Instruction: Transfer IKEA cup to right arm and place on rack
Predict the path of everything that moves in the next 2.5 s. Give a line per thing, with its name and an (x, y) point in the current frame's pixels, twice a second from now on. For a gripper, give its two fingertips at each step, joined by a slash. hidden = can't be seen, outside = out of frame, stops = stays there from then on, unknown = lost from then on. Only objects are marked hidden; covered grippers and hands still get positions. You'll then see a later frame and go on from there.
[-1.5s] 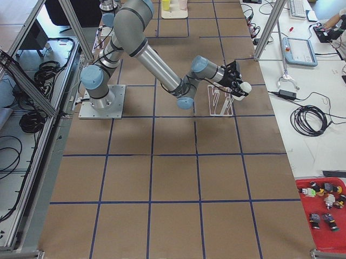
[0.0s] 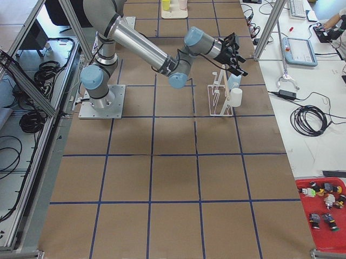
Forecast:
robot's right gripper: (242, 54)/(244, 66) (221, 44)/(223, 56) (196, 41)/(197, 52) (181, 36)/(182, 46) (178, 33)/(179, 43) (178, 33)/(179, 44)

